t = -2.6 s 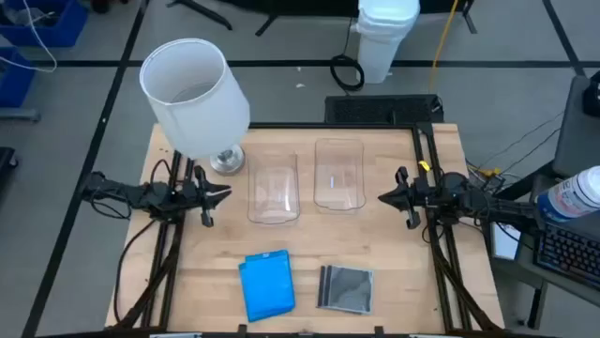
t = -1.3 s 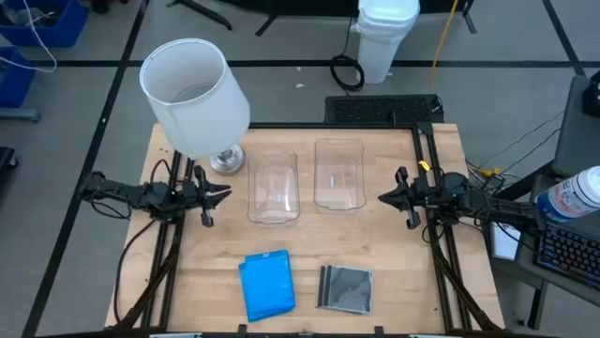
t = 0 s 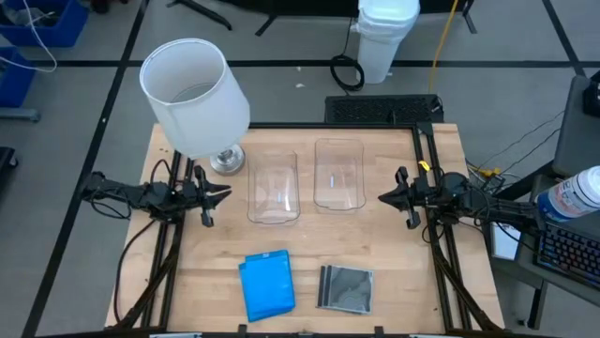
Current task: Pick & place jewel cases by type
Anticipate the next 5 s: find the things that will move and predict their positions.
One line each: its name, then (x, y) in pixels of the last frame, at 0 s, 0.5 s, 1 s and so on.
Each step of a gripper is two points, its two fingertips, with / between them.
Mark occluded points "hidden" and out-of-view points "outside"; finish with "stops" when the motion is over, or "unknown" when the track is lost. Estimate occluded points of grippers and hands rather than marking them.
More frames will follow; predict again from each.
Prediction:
robot's left gripper: (232, 187)/(233, 191) (232, 188)/(233, 191) (246, 210)/(246, 213) (298, 259)/(298, 259) (318, 282)/(318, 282) (316, 285)/(315, 285) (315, 294)/(315, 294) (315, 294)/(315, 294) (318, 292)/(317, 292) (324, 289)/(323, 290) (325, 282)/(325, 283)
robot's right gripper: (375, 201)/(375, 201) (376, 201)/(376, 201) (375, 201)/(375, 201) (375, 202)/(375, 202) (380, 198)/(380, 198) (383, 234)/(383, 234) (381, 258)/(381, 258) (380, 269)/(382, 264) (378, 273)/(380, 266) (376, 270)/(379, 263) (370, 276)/(374, 270)

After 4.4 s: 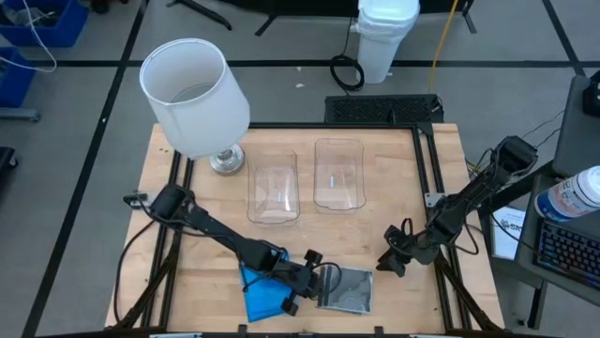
robot's left gripper: (322, 290)/(322, 291) (325, 282)/(325, 283) (324, 282)/(324, 283) (324, 280)/(324, 281) (326, 277)/(326, 277) (328, 276)/(327, 276) (329, 277)/(329, 277) (329, 277)/(329, 277) (332, 283)/(332, 284) (338, 285)/(338, 285) (338, 285)/(338, 285)

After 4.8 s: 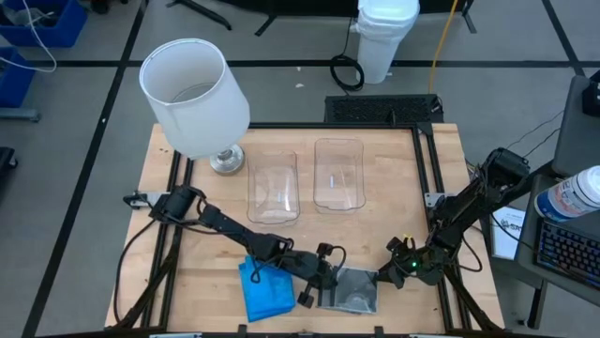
grey clear jewel case: (354, 290) (354, 290) (354, 290) (344, 295) stops
robot's left gripper: (338, 284)/(338, 285) (339, 280)/(339, 281) (339, 279)/(338, 280) (339, 277)/(339, 278) (338, 284)/(338, 285) (322, 296)/(321, 297) (320, 294)/(320, 294) (324, 291)/(324, 292) (327, 291)/(327, 291) stops
robot's right gripper: (374, 277)/(377, 271) (374, 276)/(377, 270) (373, 276)/(376, 269) (370, 280)/(373, 273) (374, 282)/(377, 276) (377, 283)/(381, 276) (376, 287)/(379, 281) (374, 294)/(378, 287) (374, 292)/(378, 286) (374, 289)/(379, 283) (366, 278)/(372, 273)

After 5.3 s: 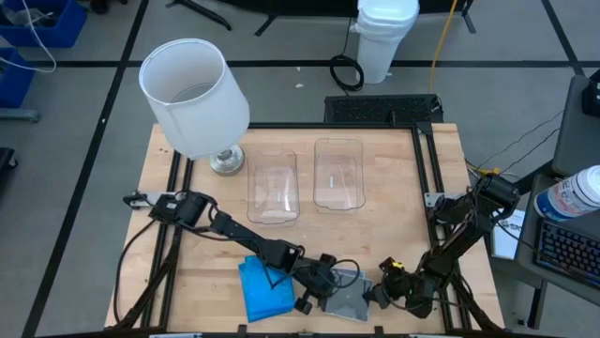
grey clear jewel case: (346, 296) (346, 295) (347, 294) (345, 292) (346, 288) (343, 285) (344, 293) (345, 306) (344, 324) stops
grey clear jewel case: (341, 288) (342, 288) (342, 288) (342, 288) (346, 277) (343, 268) stops
robot's left gripper: (331, 295)/(331, 296) (333, 294)/(333, 295) (334, 294)/(334, 294) (332, 293)/(332, 294) (313, 291)/(313, 292) (303, 295)/(303, 296) (301, 294)/(300, 296) (311, 300)/(311, 301) (314, 293)/(313, 296) stops
robot's right gripper: (366, 277)/(372, 272) (364, 276)/(369, 269) (365, 275)/(367, 272) (365, 274)/(367, 272) (361, 280)/(362, 277) (360, 285)/(360, 281) (362, 282)/(361, 281) (361, 282)/(361, 282) (364, 291)/(364, 291) (361, 309)/(361, 309) outside

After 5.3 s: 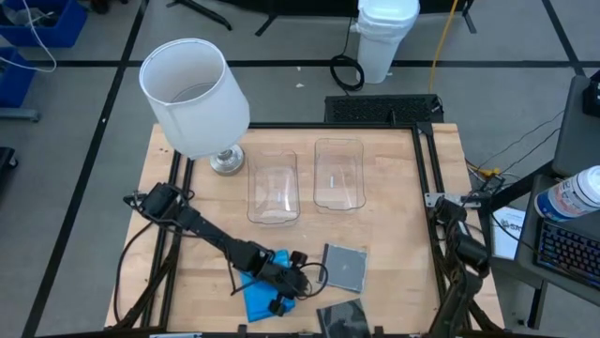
grey clear jewel case: (344, 324) (344, 324) (344, 324) (344, 324) (344, 324) (344, 324) (344, 323) (343, 321) (341, 321) (340, 322) (339, 310)
robot's left gripper: (307, 291)/(306, 294) (301, 297)/(300, 300) (302, 290)/(301, 293) (307, 280)/(306, 283) (305, 283)/(304, 286) (305, 283)/(304, 286) (305, 283)/(304, 286) (305, 284)/(304, 287) (305, 284)/(304, 287) (304, 285)/(303, 288) (292, 295)/(290, 298)
robot's right gripper: outside outside outside outside outside outside outside outside/(325, 336) outside outside outside

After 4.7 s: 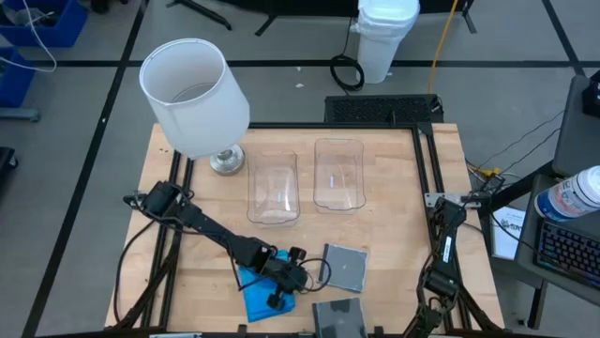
grey clear jewel case: (339, 322) (339, 302) (333, 230) (341, 227) (349, 224) (351, 223) (339, 225) (329, 227) (322, 228) (318, 223) (316, 220)
robot's left gripper: (303, 287)/(302, 290) (278, 310)/(276, 313) (262, 317)/(260, 320) (266, 311)/(264, 314) (283, 279)/(282, 282) (279, 265)/(278, 271) (293, 230)/(293, 240) (295, 219)/(296, 229) (304, 216)/(304, 227) (303, 221)/(303, 222) (299, 218)/(299, 219)
robot's right gripper: outside (315, 318)/(315, 318) (304, 237)/(304, 236) (334, 160)/(334, 159) (327, 196)/(328, 195) (326, 238)/(326, 237) (316, 247)/(317, 246) (308, 244)/(308, 243) (303, 244)/(303, 243) (300, 241)/(300, 240) (305, 245)/(305, 241)

